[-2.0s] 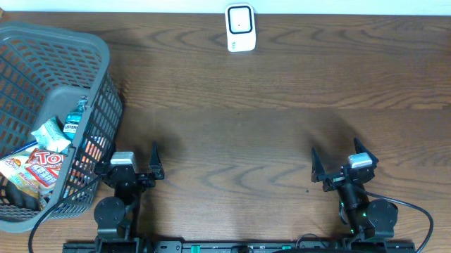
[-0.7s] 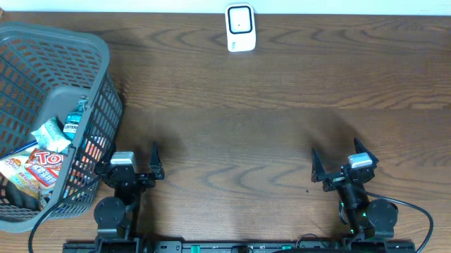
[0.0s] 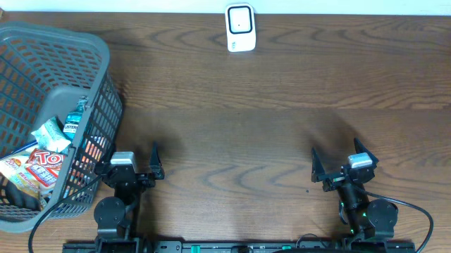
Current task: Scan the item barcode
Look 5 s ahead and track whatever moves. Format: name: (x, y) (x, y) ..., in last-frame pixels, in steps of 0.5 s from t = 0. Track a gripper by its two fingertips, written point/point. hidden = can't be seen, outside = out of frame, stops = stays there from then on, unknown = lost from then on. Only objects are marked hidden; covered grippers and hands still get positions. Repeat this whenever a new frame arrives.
robot's left gripper: (116, 144)/(154, 144) (116, 144)/(154, 144) (116, 144)/(154, 144) (116, 144)/(154, 144) (116, 144)/(154, 144) (116, 144)/(154, 144) (116, 144)/(154, 144) (116, 144)/(154, 143) (128, 145)/(160, 143) (137, 144)/(168, 146) (133, 138)/(165, 140)

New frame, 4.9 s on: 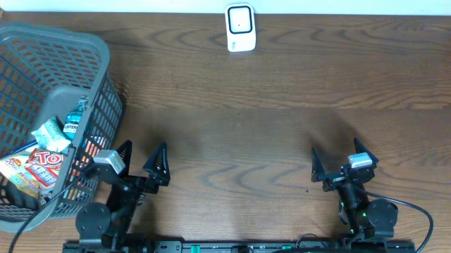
pale teal wipes packet: (51, 136) (51, 136) (51, 136) (51, 136) (51, 136) (51, 136) (51, 136) hidden hidden hidden (51, 117)
robot's left gripper: (130, 141)/(163, 143) (147, 128)/(177, 133) (158, 133)/(185, 140) (163, 128)/(188, 140) (138, 117)/(166, 121) (23, 132)/(59, 94) (14, 156)/(35, 116) (49, 167)/(66, 136) (56, 178)/(72, 149) (59, 173)/(71, 150) (70, 173)/(73, 167)

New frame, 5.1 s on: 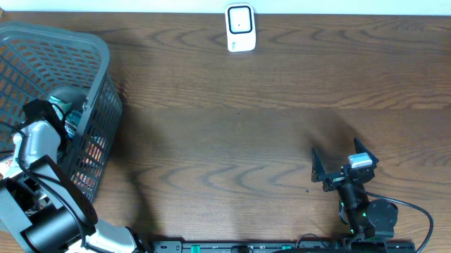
red candy bar: hidden hidden (57, 135) (89, 112) (185, 115) (224, 128) stops
robot's left gripper: (71, 171)/(72, 170) (54, 160)/(54, 158) (34, 123)/(34, 121) (104, 103)/(104, 102) (203, 109)/(204, 109) (227, 133)/(228, 133) (217, 133)/(238, 131) (230, 122)/(231, 122) (226, 117)/(227, 117) (226, 120)/(227, 120) (224, 126)/(225, 126)

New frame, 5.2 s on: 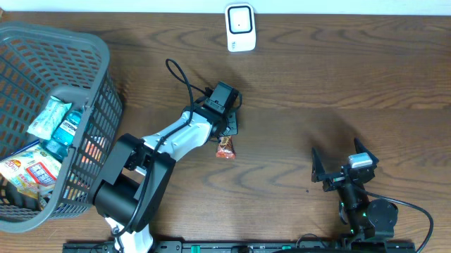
white and yellow snack bag: (35, 171) (35, 171) (35, 171) (35, 171) (35, 171) (35, 171) (36, 172) (38, 173) (84, 140) (142, 97) (218, 84)
robot's left gripper: (224, 126)/(225, 126) (196, 94)/(233, 94) (67, 113)/(110, 91) (17, 165)/(39, 126) (11, 199)/(27, 160) (15, 202)/(36, 167) (26, 203)/(46, 170) (48, 180)/(49, 178) (2, 137)/(3, 134) (100, 71)/(101, 70) (234, 94)/(236, 93)

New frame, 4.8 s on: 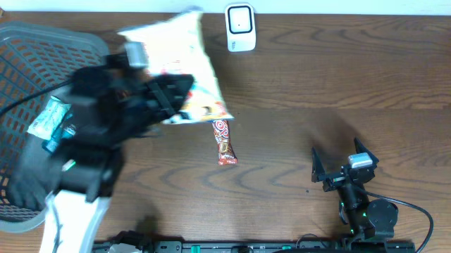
white and yellow snack bag: (176, 72) (247, 101) (259, 116) (259, 116) (257, 116) (261, 117) (269, 119) (267, 122) stops
robot's left gripper: (193, 80)/(194, 79) (261, 108)/(263, 108) (251, 123)/(277, 116) (250, 105)/(281, 99) (261, 99)/(268, 98) (262, 117)/(264, 116) (270, 123)/(291, 122) (191, 79)/(227, 76) (69, 111)/(106, 85) (26, 155)/(23, 112) (56, 145)/(53, 109)

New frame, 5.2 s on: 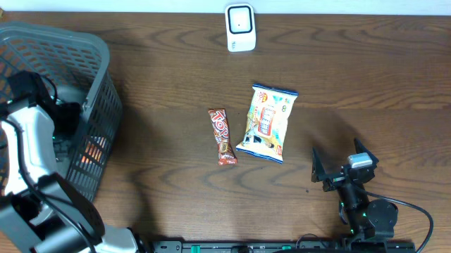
small orange packet: (92, 150) (92, 150) (92, 150) hidden hidden (91, 134) (173, 128) (193, 140) stops
robot's left gripper: (75, 156)/(77, 122) (84, 159)/(91, 127) (92, 164)/(102, 135) (94, 159)/(100, 142) (56, 146)/(59, 124) (78, 143)/(81, 122) (172, 134)/(186, 121) (185, 143)/(198, 132) (183, 148)/(205, 127) (193, 147)/(218, 126) (189, 100)/(221, 83)

